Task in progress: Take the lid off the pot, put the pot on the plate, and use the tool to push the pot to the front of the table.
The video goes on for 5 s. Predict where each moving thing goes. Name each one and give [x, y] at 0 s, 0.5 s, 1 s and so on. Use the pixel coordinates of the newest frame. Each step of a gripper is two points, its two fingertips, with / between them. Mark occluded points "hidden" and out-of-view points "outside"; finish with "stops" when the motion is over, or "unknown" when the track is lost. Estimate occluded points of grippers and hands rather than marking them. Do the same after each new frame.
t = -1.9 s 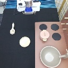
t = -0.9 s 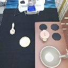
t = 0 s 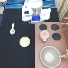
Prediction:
pink pot lid: [45, 35] [45, 35] [45, 35] [45, 35] [45, 35] [45, 35] [45, 35] [45, 34] [46, 28] [46, 23] [45, 22]
gripper: [31, 24]/[41, 23] [38, 26]/[48, 26] [43, 28]/[52, 28] [42, 33]/[50, 32] [41, 34]/[49, 34] [42, 34]/[47, 34] [44, 34]/[45, 34] [45, 34]/[46, 34] [46, 27]/[47, 27] [46, 21]/[47, 21] [44, 19]/[45, 19]

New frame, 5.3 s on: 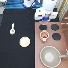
pink pot lid: [44, 21] [43, 24] [43, 27] [43, 28] [43, 28] [43, 28] [43, 28] hidden hidden hidden [43, 28]
gripper: [44, 21]/[45, 20] [43, 24]/[44, 24] [43, 27]/[43, 27] [43, 26]/[44, 26] [41, 21]/[47, 21] [39, 21]/[47, 20] [37, 23]/[46, 23] [36, 31]/[44, 31] [37, 35]/[44, 35] [37, 34]/[44, 34] [37, 34]/[43, 35]

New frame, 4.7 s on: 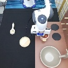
pink pot with food: [44, 36] [44, 36] [44, 36] [44, 35] [43, 35] [41, 33] [38, 32] [31, 32] [25, 34] [24, 37] [24, 39]
gripper: [37, 34]/[44, 34] [37, 35]/[44, 35] [38, 35]/[42, 35] [40, 35]/[41, 35] [39, 34]/[41, 35] [37, 32]/[39, 33] [33, 32]/[34, 32] [26, 32]/[27, 32] [19, 33]/[20, 33] [18, 37]/[20, 37] [20, 39]/[21, 39]

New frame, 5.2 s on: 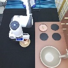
pink pot with food: [25, 40] [25, 40] [24, 41] stops
gripper: [20, 39]/[21, 39] [21, 39]/[22, 39] [20, 41]/[21, 41] [20, 42]/[21, 42] [20, 41]/[23, 41] [15, 38]/[23, 38] [11, 34]/[19, 35] [6, 30]/[16, 30] [5, 27]/[15, 28] [6, 26]/[15, 27] [5, 26]/[13, 26]

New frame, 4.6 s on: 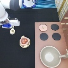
gripper: [6, 26]/[15, 27] [5, 25]/[13, 26] [5, 25]/[12, 25] [8, 25]/[14, 25] [9, 26]/[16, 26] [10, 26]/[15, 26] [11, 25]/[13, 26] [11, 25]/[11, 25] [9, 23]/[10, 23] [7, 20]/[12, 20] [8, 20]/[14, 20]

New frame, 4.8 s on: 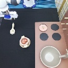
pink pot with food: [24, 42] [24, 42] [24, 42] [24, 42] [24, 42] [24, 42] [24, 42] [24, 42] [24, 42] [24, 42] [24, 44]
round cream plate: [25, 43] [25, 43] [25, 43] [25, 43] [25, 43] [25, 43] [25, 43] [25, 43] [25, 43] [25, 43] [25, 44]
cream slotted spatula: [13, 29] [13, 29] [13, 29] [12, 29] [12, 29] [12, 29] [14, 24] [19, 22] [24, 25] [26, 27] [25, 31]
gripper: [7, 19]/[14, 19] [8, 22]/[15, 22] [10, 24]/[16, 25] [10, 25]/[16, 25] [12, 26]/[14, 26] [12, 26]/[13, 26] [14, 21]/[16, 21] [18, 19]/[20, 19] [24, 22]/[26, 21] [25, 24]/[26, 24] [25, 27]/[26, 27]

